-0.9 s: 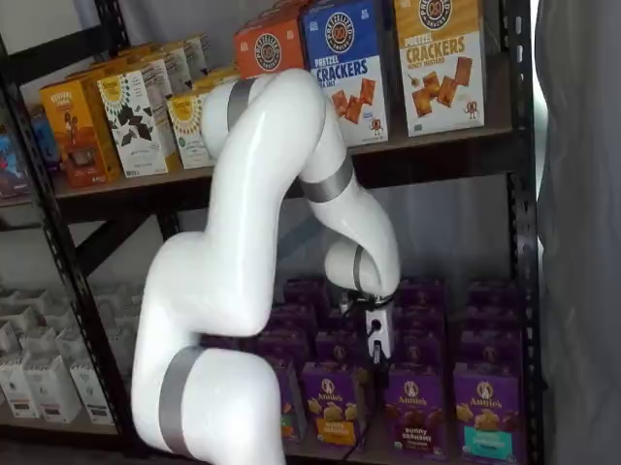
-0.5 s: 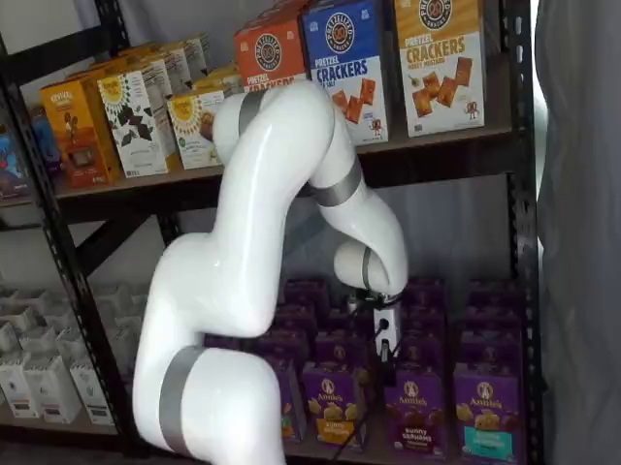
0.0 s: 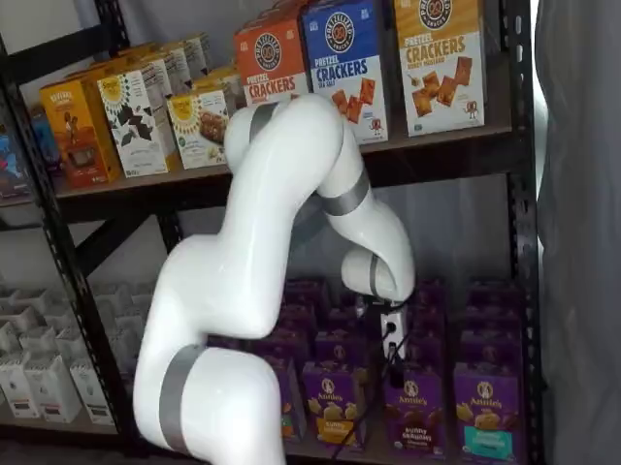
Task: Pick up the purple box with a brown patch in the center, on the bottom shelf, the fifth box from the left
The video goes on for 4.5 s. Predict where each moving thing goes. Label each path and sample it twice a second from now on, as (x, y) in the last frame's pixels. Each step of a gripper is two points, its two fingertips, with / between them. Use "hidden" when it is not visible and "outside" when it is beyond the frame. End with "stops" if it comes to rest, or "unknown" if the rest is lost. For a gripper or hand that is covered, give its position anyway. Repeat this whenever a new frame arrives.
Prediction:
purple chocolate Bunny Grahams box: (415, 413) (415, 413) (415, 413) (415, 413) (415, 413) (415, 413) (415, 413) (412, 413) (406, 419) (394, 422)
gripper: (397, 382)/(401, 350) (403, 389)/(406, 356) (405, 395)/(408, 364) (406, 401)/(409, 370) (406, 397)/(408, 374) (406, 394)/(407, 377) (406, 393)/(407, 381) (404, 394)/(405, 383) (398, 401)/(399, 389) (382, 401)/(384, 389)

